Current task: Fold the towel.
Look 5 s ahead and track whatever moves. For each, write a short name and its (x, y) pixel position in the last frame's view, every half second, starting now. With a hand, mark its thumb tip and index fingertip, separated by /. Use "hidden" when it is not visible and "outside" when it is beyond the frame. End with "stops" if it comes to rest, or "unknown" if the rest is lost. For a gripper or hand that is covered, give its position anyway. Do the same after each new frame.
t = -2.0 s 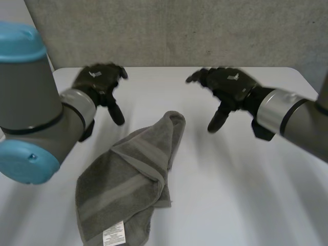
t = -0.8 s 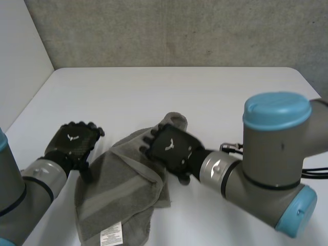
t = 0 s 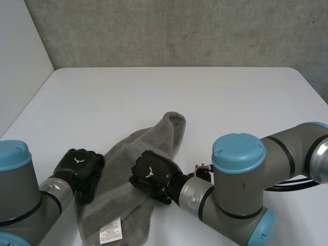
gray towel: (129, 180) (143, 134) (158, 100) (176, 111) (194, 123) (201, 132) (195, 132) (196, 132) (202, 134) (209, 136) (213, 137)
left robot hand: (88, 201)/(103, 162) (107, 115)/(118, 88) (126, 55)/(134, 34) (142, 94)/(153, 61) (158, 133)/(172, 89) (151, 155)/(165, 108) (140, 155)/(152, 111) (141, 153)/(153, 109) (144, 149)/(154, 116) (147, 146)/(155, 123) (146, 136)/(153, 122)
right robot hand: (167, 202)/(133, 182) (189, 103)/(167, 85) (213, 30)/(201, 13) (243, 67)/(229, 40) (272, 104)/(258, 68) (280, 137)/(259, 96) (250, 177)/(221, 131) (221, 176)/(203, 140) (231, 163)/(214, 133) (240, 151)/(224, 127) (245, 136)/(230, 117)

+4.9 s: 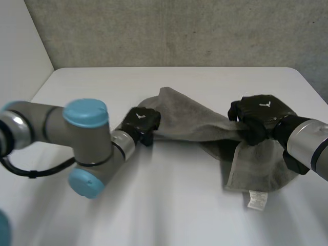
gray towel: (214, 137) (207, 136) (168, 92) (165, 115) (166, 123) (166, 124) (165, 118) (169, 124) (170, 126) (169, 125) (167, 124)
left robot hand: (149, 143)/(156, 129) (134, 110)/(142, 97) (123, 89)/(129, 77) (114, 129)/(121, 116) (111, 138)/(119, 123) (112, 138)/(118, 122) (104, 133)/(110, 118) (101, 133)/(106, 118) (102, 135)/(108, 120) (103, 136)/(108, 121) (103, 141)/(108, 126)
right robot hand: (247, 141)/(232, 121) (236, 114)/(221, 100) (219, 92)/(204, 75) (220, 139)/(204, 124) (221, 159)/(215, 136) (216, 161)/(212, 129) (231, 141)/(241, 105) (236, 151)/(240, 112) (230, 162)/(226, 134) (223, 167)/(217, 148) (230, 154)/(224, 138)

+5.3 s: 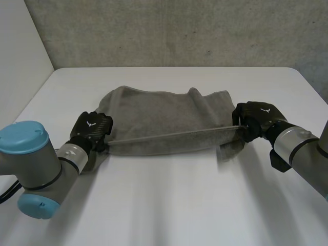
gray towel: (164, 123) (177, 116) (179, 76) (181, 36) (182, 44) (183, 83) (183, 110) (178, 88) (167, 79) (173, 62) (174, 89)
left robot hand: (104, 149)/(109, 134) (95, 150)/(100, 135) outside outside outside outside (85, 117)/(88, 102) (70, 82)/(74, 66) (66, 39)/(71, 26) (81, 39)/(84, 30) (93, 92)/(95, 79)
right robot hand: (245, 139)/(236, 125) (270, 121)/(259, 107) (273, 77)/(264, 62) (276, 32)/(269, 18) (273, 49)/(267, 35) (266, 106)/(259, 94) (266, 141)/(258, 130) (296, 90)/(286, 77) (290, 101)/(274, 87) outside (255, 96)/(243, 79)

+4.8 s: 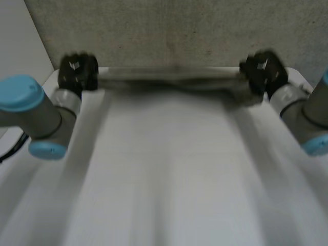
gray towel: (174, 82) (175, 101) (175, 119) (175, 132) (176, 134) (177, 135) (176, 135) (213, 137) (202, 139) (188, 141) (183, 143)
left robot hand: (94, 88)/(96, 75) (91, 97)/(94, 84) (87, 106)/(92, 92) (86, 112)/(91, 99) (84, 112)/(89, 93) (75, 121)/(77, 91) (93, 135)/(96, 104) (92, 137)/(95, 101) (96, 139)/(100, 98) (119, 125)/(126, 80) (129, 117)/(136, 70)
right robot hand: (255, 92)/(243, 75) (256, 102)/(244, 86) (256, 113)/(244, 97) (252, 121)/(239, 106) (254, 123)/(237, 91) (258, 116)/(243, 75) (270, 158)/(258, 135) (315, 133)/(307, 111) (206, 133)/(190, 109) (219, 139)/(196, 106) (218, 141)/(195, 103)

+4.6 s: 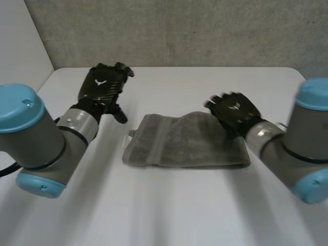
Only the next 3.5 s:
gray towel: (186, 141) (182, 143) (179, 145) (176, 146) (175, 146) (174, 148) stops
left robot hand: (125, 121)/(132, 75) (130, 116)/(136, 69) (135, 110)/(141, 62) (147, 111)/(152, 63) (159, 141)/(166, 102) (152, 151)/(162, 112) (128, 119)/(133, 71) (99, 78)/(97, 23)
right robot hand: (229, 140)/(206, 105) (216, 141)/(193, 102) (202, 142)/(179, 99) (198, 142)/(179, 97) (203, 148)/(194, 106) (195, 147)/(187, 105) (223, 115)/(219, 65) (262, 77)/(264, 18)

